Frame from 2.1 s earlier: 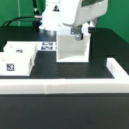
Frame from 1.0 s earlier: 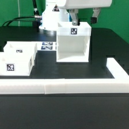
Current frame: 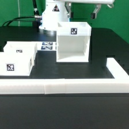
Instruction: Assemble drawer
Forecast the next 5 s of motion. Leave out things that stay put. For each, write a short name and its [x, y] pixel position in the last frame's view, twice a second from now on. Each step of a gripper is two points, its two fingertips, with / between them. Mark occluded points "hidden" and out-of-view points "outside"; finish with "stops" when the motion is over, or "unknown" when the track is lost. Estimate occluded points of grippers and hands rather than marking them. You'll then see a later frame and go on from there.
white drawer housing: [73, 42] [73, 42] [73, 42] [73, 42] [73, 42] [74, 42] [75, 45] [76, 48] [78, 51] [84, 57] [85, 56]
gripper: [73, 18]/[91, 18] [73, 18]/[92, 19] [73, 20]/[92, 20] [79, 26]/[97, 25] [80, 27]/[98, 26] [87, 28]/[90, 28] [88, 28]/[89, 28] [88, 27]/[89, 27] [93, 35]/[94, 35] [101, 40]/[102, 39] [102, 39]/[103, 39]

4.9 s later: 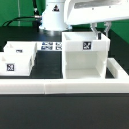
white drawer housing: [85, 57] [87, 55] [88, 53] [90, 51] [91, 51] [93, 52] [98, 55] [102, 57] [103, 58] [103, 58] [102, 58]
gripper: [101, 39]/[102, 39] [106, 38]/[108, 38] [108, 36]/[110, 36] [106, 34]/[107, 34] [103, 34]/[103, 34] [110, 40]/[111, 40] [118, 45]/[119, 45] [119, 46]/[120, 46] [119, 48]/[121, 48] [116, 47]/[125, 46] [112, 40]/[126, 37]

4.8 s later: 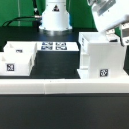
gripper: [115, 47]/[126, 45] [108, 30]/[127, 25] [100, 29]/[125, 25] [92, 28]/[119, 22] [59, 31]/[84, 26] [49, 33]/[73, 29] [41, 34]/[64, 33] [35, 38]/[57, 36] [29, 44]/[51, 43] [24, 51]/[46, 50] [19, 57]/[40, 56]

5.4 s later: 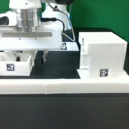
white drawer tray with knob: [14, 64] [14, 64] [14, 64] [15, 63] [18, 63] [27, 58] [33, 61] [41, 65] [47, 66] [54, 67] [58, 68]
gripper: [19, 63]/[40, 62] [21, 65]/[42, 64] [29, 65]/[34, 65] [31, 65]/[32, 65] [33, 64]/[34, 64] [41, 57]/[43, 57] [42, 57]/[43, 57] [47, 62]/[48, 61] [46, 63]/[47, 62] [46, 63]/[46, 63] [53, 65]/[53, 64]

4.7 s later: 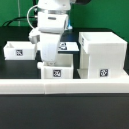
white drawer tray with knob: [57, 68] [59, 69] [62, 70] [62, 70] [64, 70] [66, 70] [68, 70] [69, 71] [70, 71] [70, 71] [71, 71]
gripper: [50, 64]/[51, 64] [53, 65]/[53, 64] [52, 67]/[52, 66] [52, 67]/[52, 66] [56, 68]/[56, 67] [58, 68]/[58, 67] [59, 68]/[59, 68] [60, 68]/[60, 68] [61, 68]/[61, 68] stops

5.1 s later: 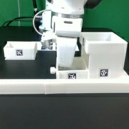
white drawer tray with knob: [72, 71] [72, 71] [73, 71] [74, 71] stops
gripper: [62, 68]/[62, 68] [61, 68]/[61, 68] [64, 69]/[64, 68] [66, 69]/[66, 68] [66, 69]/[66, 68] [66, 65]/[66, 59] [53, 53]/[54, 45] [45, 56]/[47, 47] [41, 60]/[42, 50] [36, 63]/[38, 53] [45, 70]/[46, 59]

